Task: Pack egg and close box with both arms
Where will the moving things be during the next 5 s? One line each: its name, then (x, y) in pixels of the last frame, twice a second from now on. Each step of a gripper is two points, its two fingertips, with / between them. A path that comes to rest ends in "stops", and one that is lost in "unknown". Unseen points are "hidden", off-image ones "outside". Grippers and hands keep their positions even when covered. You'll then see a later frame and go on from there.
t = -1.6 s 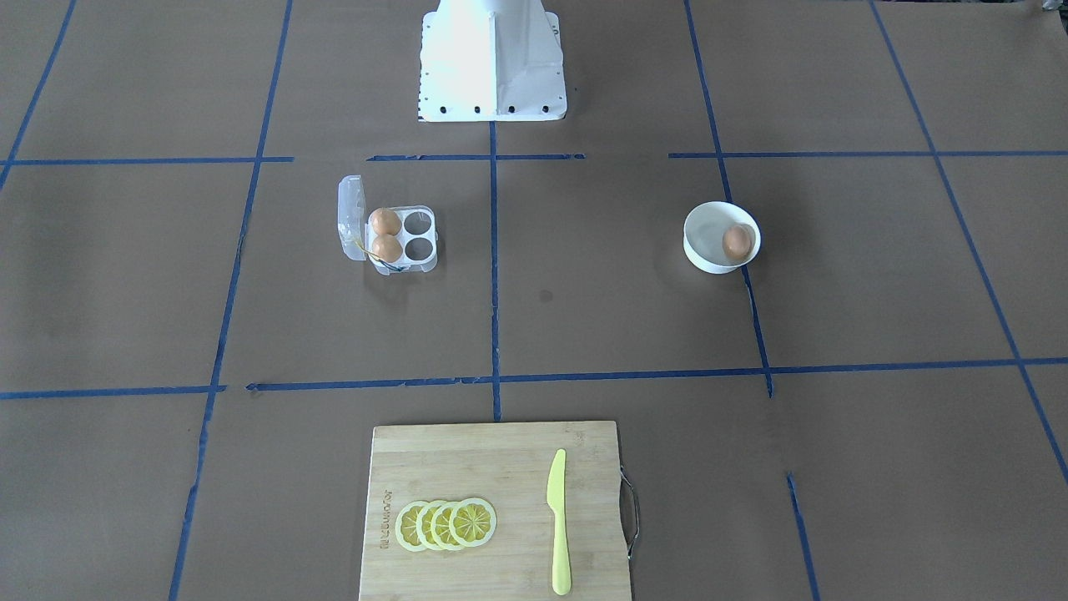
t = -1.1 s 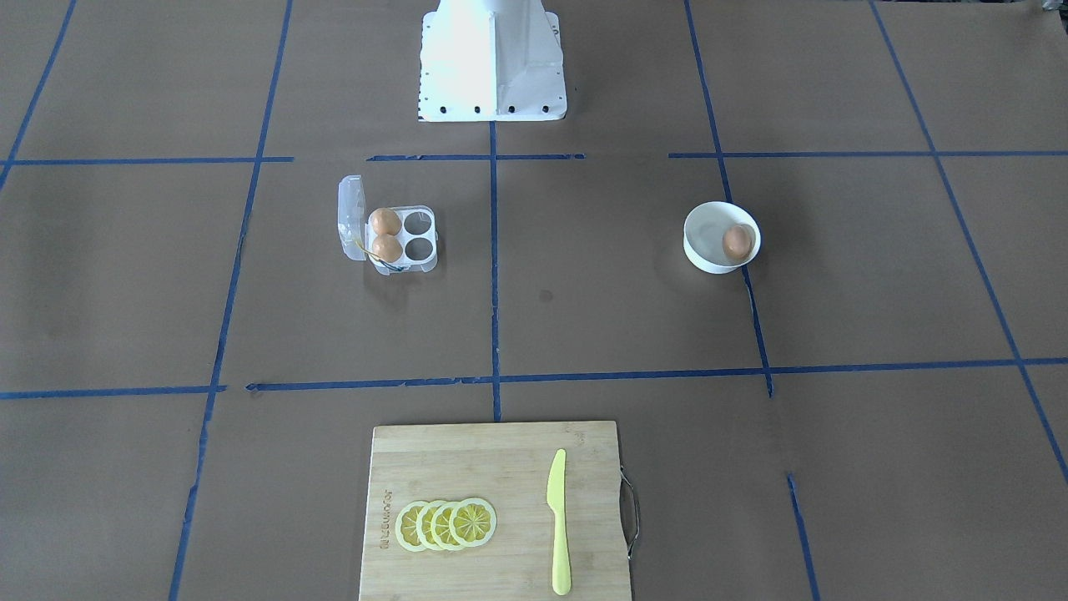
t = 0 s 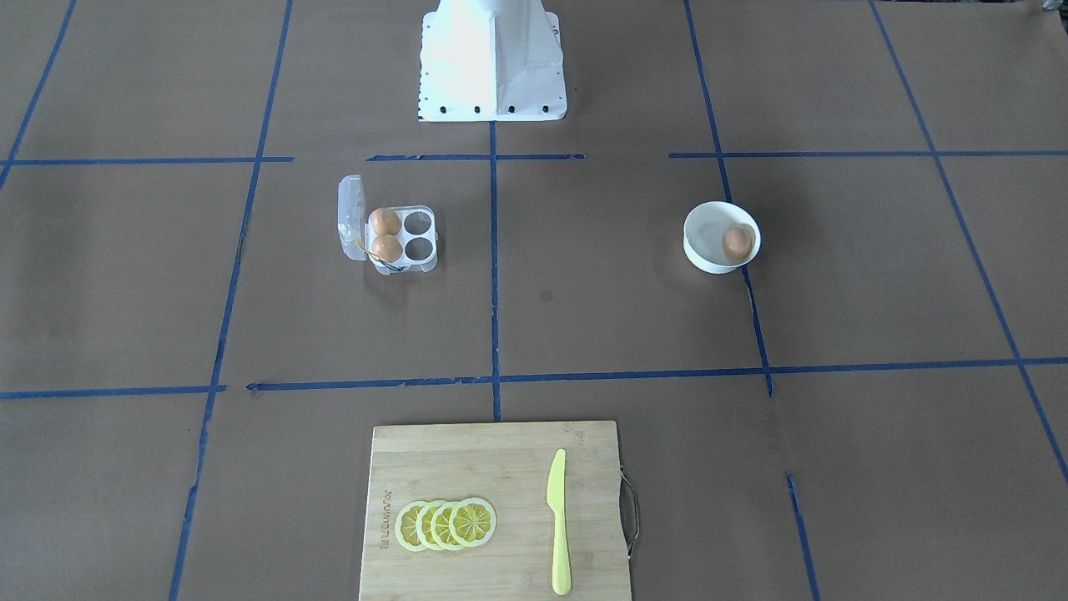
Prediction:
robot's left gripper: outside outside/(1053, 224) (965, 227)/(902, 207) (827, 213)/(766, 209) (753, 210)/(696, 216) (743, 214)/(697, 221) (747, 218)/(702, 225) (749, 224)/(705, 232) stops

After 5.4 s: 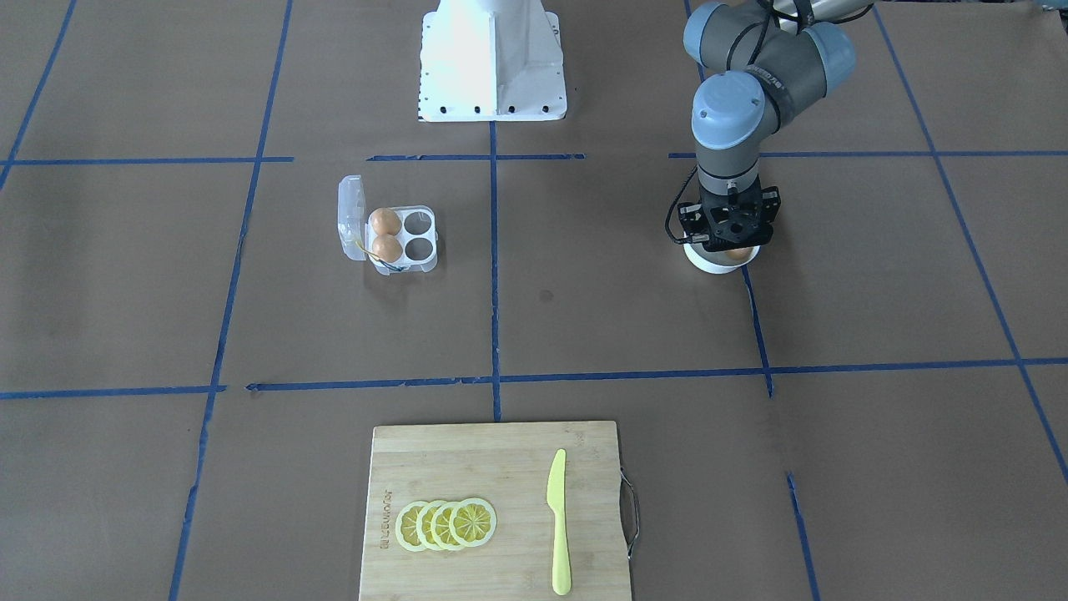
brown egg: (738, 242) (734, 244) (730, 245) (726, 247) (732, 246) (739, 245) (726, 240) (647, 223) (532, 215) (464, 214) (419, 215)
robot's left gripper: (749, 233)/(708, 239) (749, 234)/(711, 239) (742, 236)/(715, 240) (737, 236)/(709, 240) (737, 235)/(709, 239) (746, 235)/(717, 239) (750, 231)/(720, 235) (660, 215)/(629, 214) (539, 209)/(510, 201) (468, 222)/(442, 209) (434, 226)/(411, 208)

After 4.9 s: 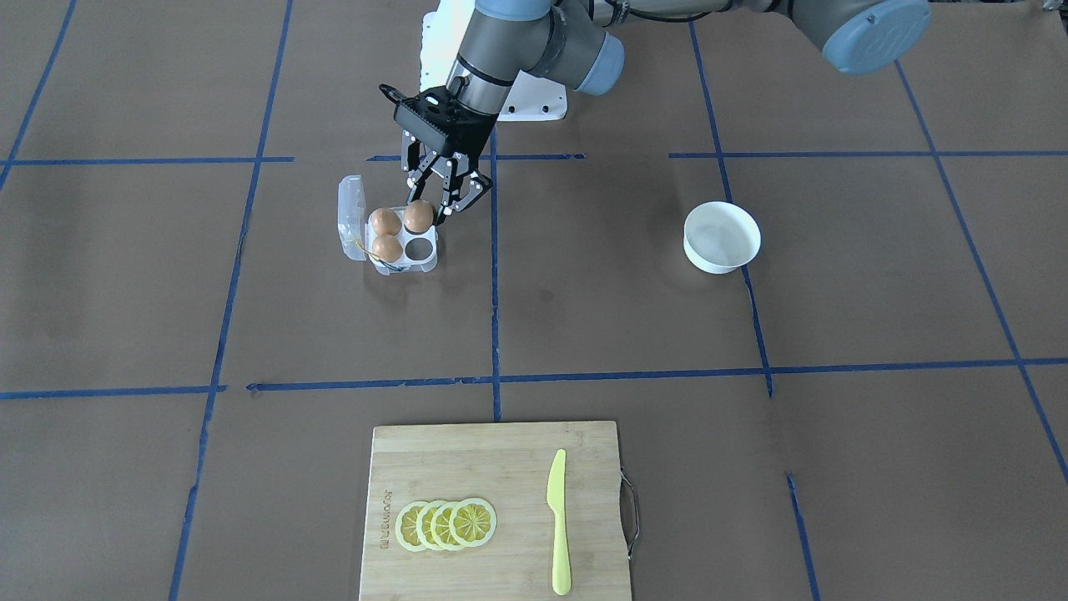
robot's left gripper: (435, 225)/(412, 208) (429, 227)/(408, 211) (429, 226)/(407, 210) (431, 228)/(408, 211) (439, 227)/(396, 195) (450, 232)/(404, 199) (534, 286)/(481, 255) (645, 321)/(586, 291) (715, 331)/(653, 303) (763, 330)/(699, 305) (811, 330)/(743, 309)
robot's right gripper: outside outside outside outside outside outside (54, 261)/outside (109, 271)/(46, 278) (123, 267)/(62, 275) (142, 266)/(81, 273) (187, 258)/(130, 266)

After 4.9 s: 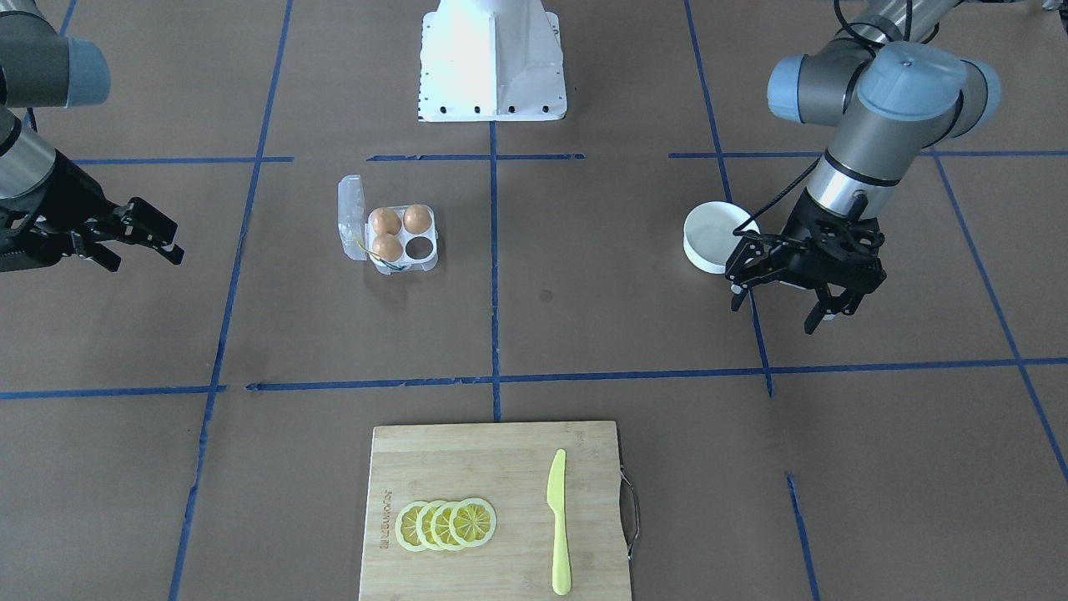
robot's left gripper: (805, 329)/(737, 308) (853, 333)/(784, 310) (858, 333)/(789, 310) (859, 332)/(790, 310) (867, 332)/(797, 310) (967, 320)/(892, 296) outside/(1032, 279) outside outside outside outside
robot's right gripper: (181, 260)/(123, 267) (248, 240)/(193, 247) (314, 220)/(261, 226) (403, 201)/(351, 208) (410, 180)/(357, 188) (306, 202)/(251, 207) (107, 249)/(47, 259) outside outside outside outside

